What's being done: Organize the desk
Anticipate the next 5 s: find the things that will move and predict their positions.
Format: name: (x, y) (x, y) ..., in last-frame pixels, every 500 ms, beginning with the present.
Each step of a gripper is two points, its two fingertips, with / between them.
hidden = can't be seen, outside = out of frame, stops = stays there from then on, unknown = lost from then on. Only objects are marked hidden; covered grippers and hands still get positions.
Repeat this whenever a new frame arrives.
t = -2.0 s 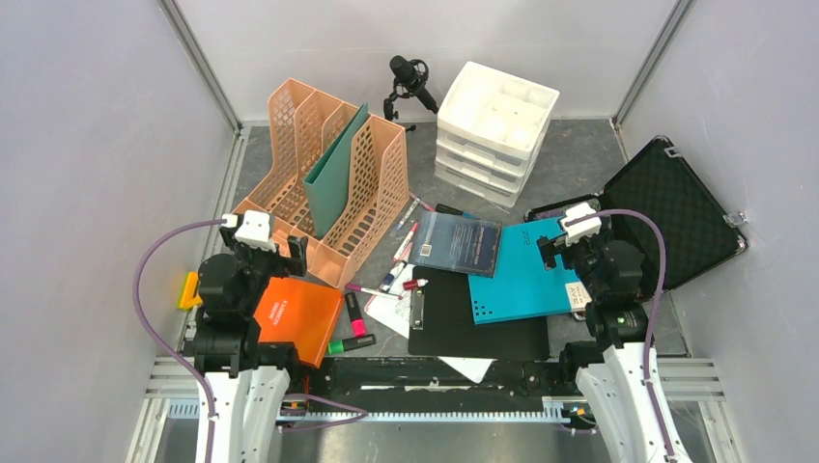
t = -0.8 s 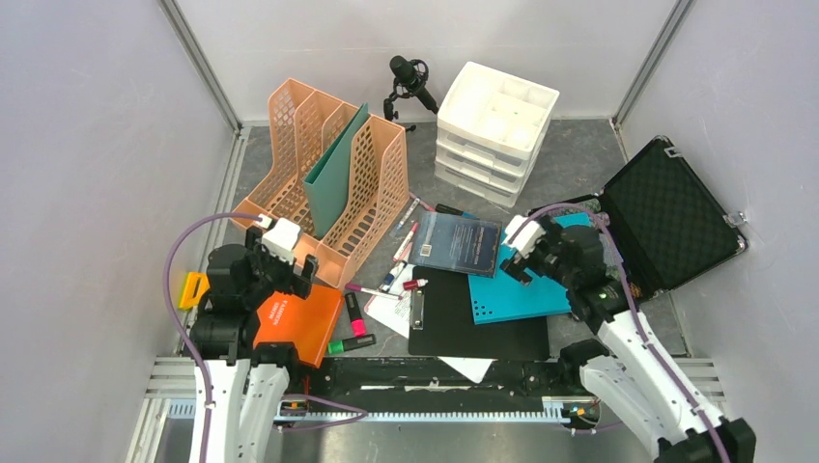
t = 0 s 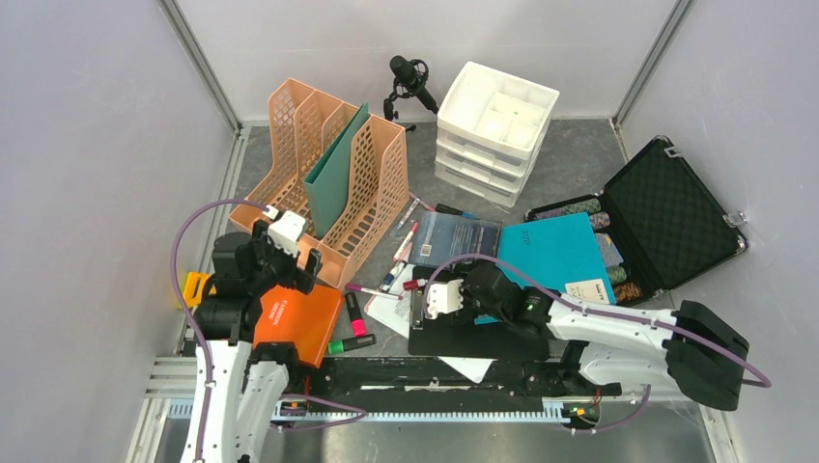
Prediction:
dark blue paperback book: (456, 243) (456, 243) (456, 243) (456, 243) (451, 234) (443, 210) (435, 217) (442, 238) (454, 251) (458, 257) (460, 262)
robot's left gripper: (286, 245)/(320, 263) (290, 243)/(323, 262) (290, 242)/(323, 262) (290, 239)/(323, 259) (293, 239)/(326, 260) (303, 211)/(333, 234) (358, 191)/(376, 228) (409, 211)/(409, 253) (432, 219)/(428, 256) (434, 225)/(431, 261) (444, 241)/(441, 255)
robot's right gripper: (465, 294)/(465, 261) (462, 291)/(461, 265) (463, 277)/(462, 256) (463, 268)/(462, 251) (461, 257)/(461, 252) (458, 216)/(459, 211) (454, 214)/(455, 208) (452, 232)/(453, 226) (461, 247)/(462, 241) stops

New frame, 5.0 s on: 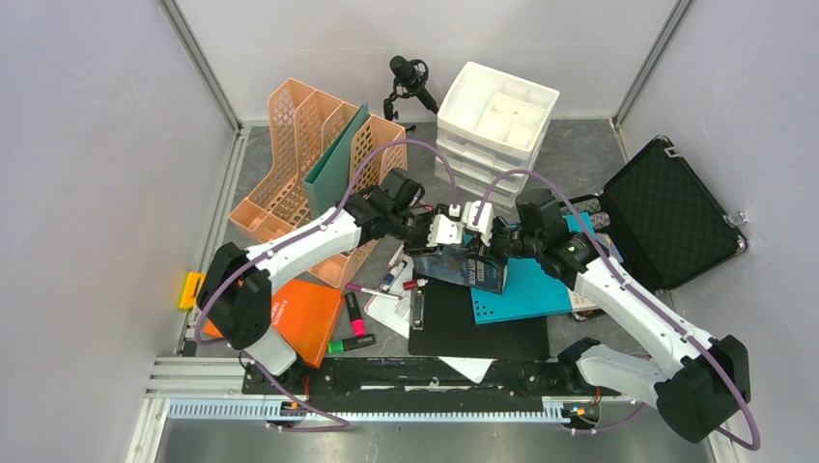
dark blue paperback book: (461, 262) (454, 254) (448, 246) (442, 242) (440, 246) (438, 250) (438, 248) (437, 247) (413, 225) (359, 149) (339, 115)
robot's left gripper: (444, 240)/(441, 255) (433, 251)/(433, 255) (413, 224)/(414, 229) (412, 238)/(412, 243) (412, 243)/(412, 248) (437, 215)/(435, 246) (443, 224)/(443, 256) (444, 243)/(444, 248) (420, 236)/(421, 242) (351, 144)/(356, 148) (327, 106)/(333, 108)
robot's right gripper: (463, 253)/(464, 247) (464, 252)/(471, 228) (471, 239)/(483, 205) (467, 250)/(475, 214) (465, 247)/(466, 242) (468, 256)/(468, 250) (469, 253)/(470, 247) (469, 252)/(470, 246) (473, 233)/(486, 199) (478, 218)/(495, 185) (476, 221)/(493, 189)

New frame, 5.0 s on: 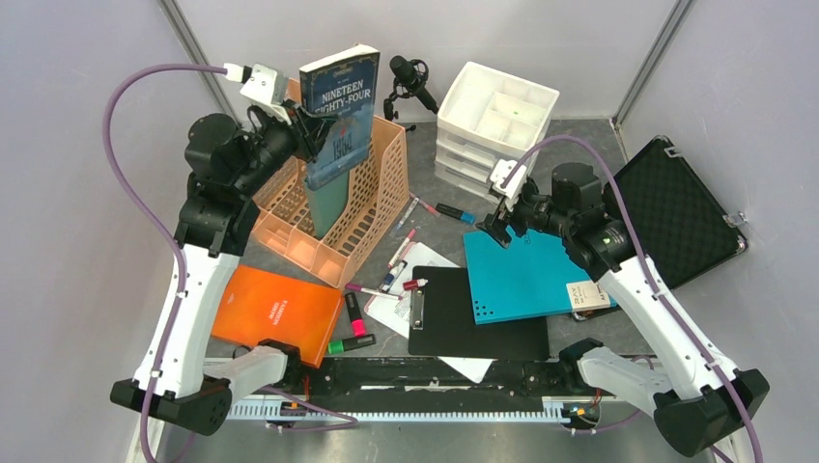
dark blue paperback book: (339, 115) (334, 116) (348, 131) (349, 137) (359, 147) (364, 171) (365, 186) (365, 192) (364, 197) stops
robot's left gripper: (329, 109)/(335, 112) (326, 112)/(332, 114) (341, 127)/(346, 129) (342, 134)/(348, 136) (346, 139)/(351, 141) (363, 172)/(368, 175) (366, 183)/(371, 185) (369, 189)/(374, 191) (360, 182)/(379, 190) (338, 164)/(373, 183) (306, 202)/(340, 226)
robot's right gripper: (476, 223)/(493, 190) (476, 224)/(492, 192) (476, 226)/(492, 195) (476, 224)/(492, 193) (476, 225)/(491, 194) (475, 227)/(491, 197) (477, 229)/(492, 199) (479, 234)/(493, 204) (479, 237)/(494, 207) (480, 239)/(494, 209) (464, 252)/(473, 218)

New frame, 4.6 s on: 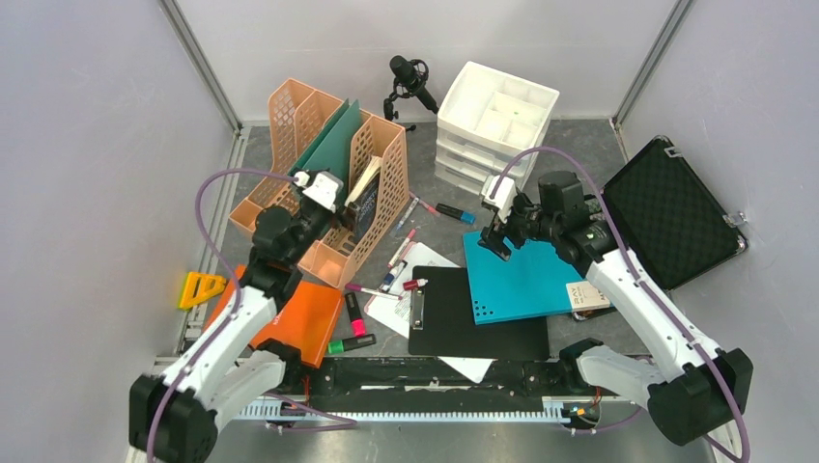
bright blue folder: (536, 269) (536, 269) (536, 269) (536, 269) (536, 269) (537, 265) (538, 255) (539, 245) (514, 214) (472, 224) (475, 222)
robot's left gripper: (331, 169)/(366, 190) (298, 221)/(331, 245) (308, 247)/(336, 274) (319, 237)/(345, 264) (324, 230)/(350, 258) (324, 229)/(350, 256) (325, 227)/(350, 254) (324, 222)/(350, 249) (341, 207)/(363, 239) (383, 188)/(393, 234) (417, 206)/(416, 253)
robot's right gripper: (478, 241)/(491, 210) (455, 260)/(461, 223) (491, 282)/(494, 242) (528, 317)/(528, 279) (544, 322)/(543, 285) (546, 308)/(546, 275) (543, 295)/(543, 279) (543, 256)/(545, 248) (528, 222)/(532, 213) (483, 231)/(485, 221) (479, 232)/(481, 223)

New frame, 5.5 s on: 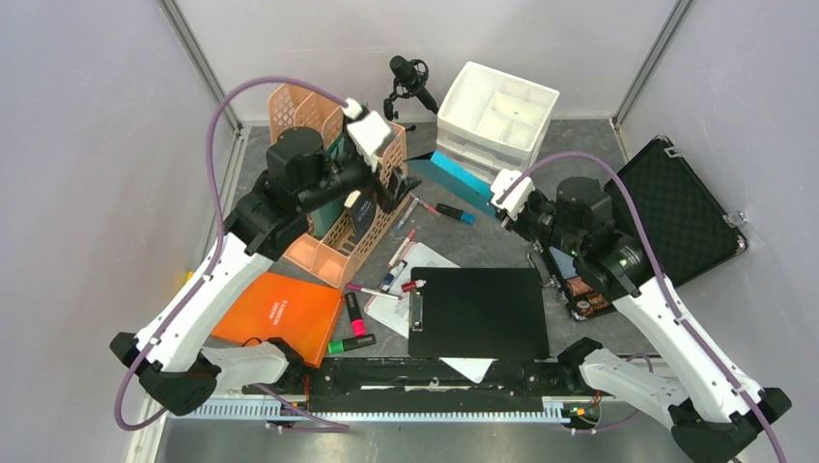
bright blue folder: (484, 196) (498, 130) (491, 135) (496, 146) (498, 153) (483, 140) (450, 101) (395, 64) (317, 53) (259, 59) (283, 106)
robot's left gripper: (392, 143)/(421, 179) (423, 114)/(456, 123) (432, 119)/(458, 106) (439, 137)/(463, 117) (454, 143)/(458, 138) (430, 131)/(433, 126) (417, 97)/(420, 94) (356, 59)/(360, 59) (280, 48)/(289, 51) (230, 50)/(241, 53) (259, 106)/(267, 111)
robot's right gripper: (496, 205)/(501, 197) (516, 124)/(525, 116) (490, 150)/(497, 143) (486, 158)/(492, 152) (476, 168)/(480, 163) (467, 181)/(487, 159) (464, 191)/(493, 153) (482, 223)/(506, 179) (487, 235)/(509, 194) (487, 239)/(508, 200) (488, 240)/(509, 202)

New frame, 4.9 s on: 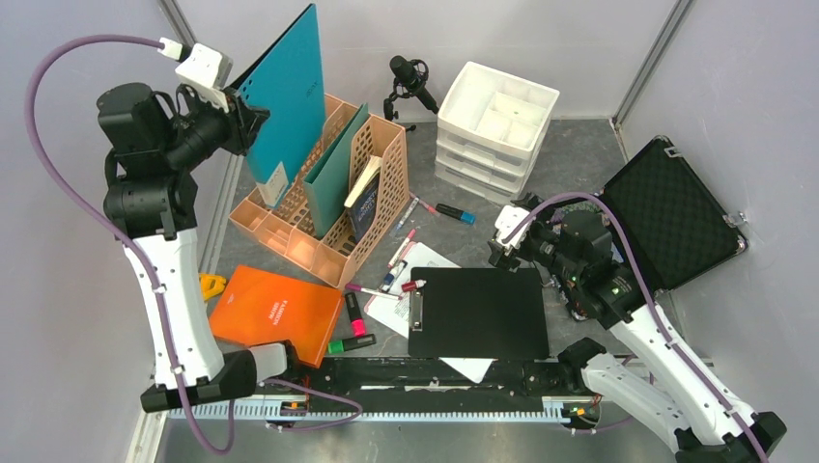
bright blue folder: (282, 106) (293, 109) (299, 116) (311, 138) (317, 145) (321, 156) (322, 163) stops
robot's left gripper: (259, 105)/(268, 109) (262, 111)/(271, 117) (274, 113)/(282, 117) (293, 139)/(299, 142) (299, 143)/(305, 147) (305, 161)/(311, 164) (309, 172)/(315, 176) (301, 172)/(321, 184) (276, 148)/(308, 167) (265, 145)/(303, 160) (267, 179)/(306, 192)
robot's right gripper: (488, 240)/(509, 202) (489, 239)/(510, 201) (489, 239)/(510, 202) (489, 242)/(509, 204) (488, 241)/(509, 204) (488, 242)/(508, 205) (488, 243)/(508, 206) (488, 245)/(507, 208) (488, 246)/(507, 209) (487, 247)/(506, 210) (483, 255)/(500, 218)

